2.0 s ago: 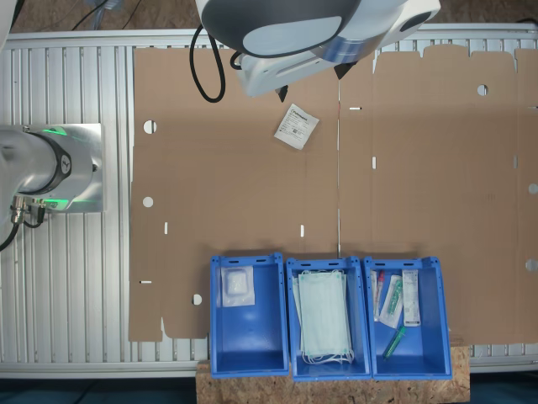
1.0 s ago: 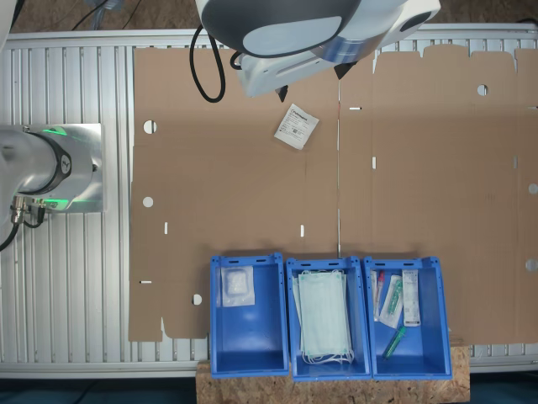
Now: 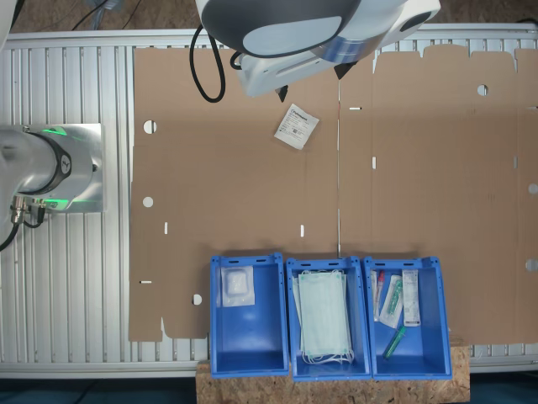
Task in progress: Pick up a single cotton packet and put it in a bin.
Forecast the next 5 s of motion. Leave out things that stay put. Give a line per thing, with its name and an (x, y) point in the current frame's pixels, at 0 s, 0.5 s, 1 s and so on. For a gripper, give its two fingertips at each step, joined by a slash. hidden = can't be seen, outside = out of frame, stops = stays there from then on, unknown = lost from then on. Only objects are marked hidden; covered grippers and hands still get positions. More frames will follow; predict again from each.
gripper: (337, 78)/(282, 98) (337, 78)/(282, 98) (337, 78)/(282, 98) (337, 78)/(282, 98) (337, 78)/(282, 98) (337, 80)/(281, 97) (331, 96)/(277, 97) (320, 114)/(274, 100) (326, 124)/(288, 103) (324, 131)/(293, 106) (309, 137)/(282, 111)

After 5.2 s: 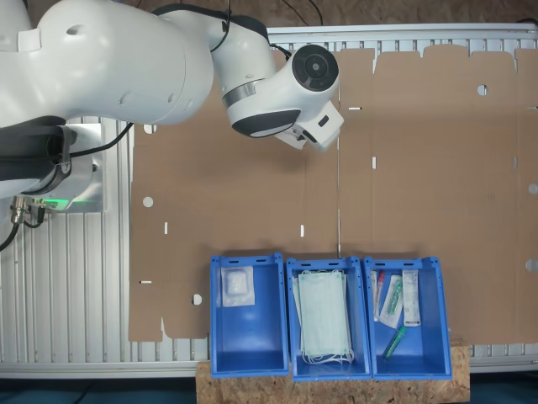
gripper: (301, 139)/(274, 114) (307, 138)/(281, 113) (309, 137)/(284, 113) (305, 139)/(280, 115) (306, 139)/(280, 115) (306, 139)/(280, 115) (306, 139)/(280, 115) (306, 139)/(280, 115) (306, 139)/(280, 115) (299, 133)/(287, 121) (296, 129)/(291, 124)

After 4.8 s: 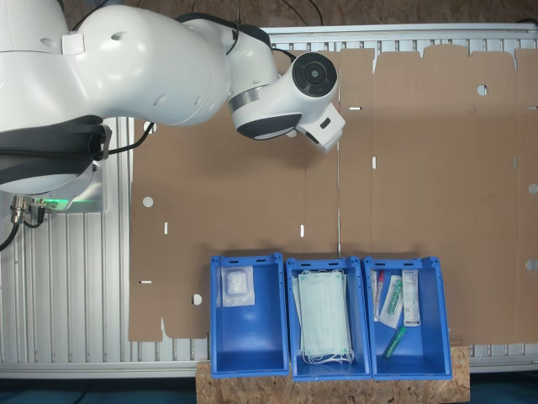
white printed cotton packet: (289, 119) (291, 118) (292, 116) (301, 111) (305, 132) hidden hidden hidden hidden hidden hidden
gripper: (296, 129)/(291, 124) (296, 129)/(291, 124) (298, 128)/(293, 123) (311, 121)/(306, 116) (317, 141)/(311, 135) (299, 205)/(293, 198) (275, 264)/(268, 258) (260, 298)/(253, 293) (258, 301)/(250, 298) stops

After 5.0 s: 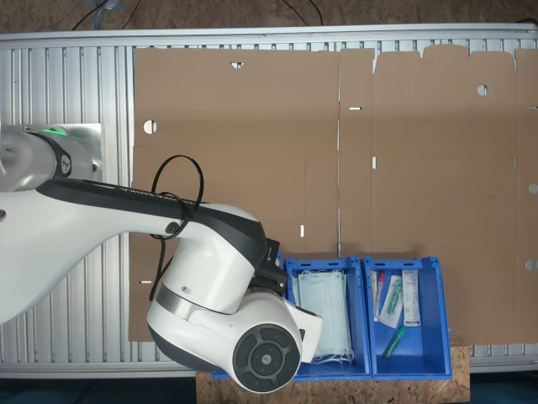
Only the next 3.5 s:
gripper: (259, 301)/(250, 298) (259, 301)/(250, 298) (271, 304)/(238, 295) (276, 305)/(233, 294) stops

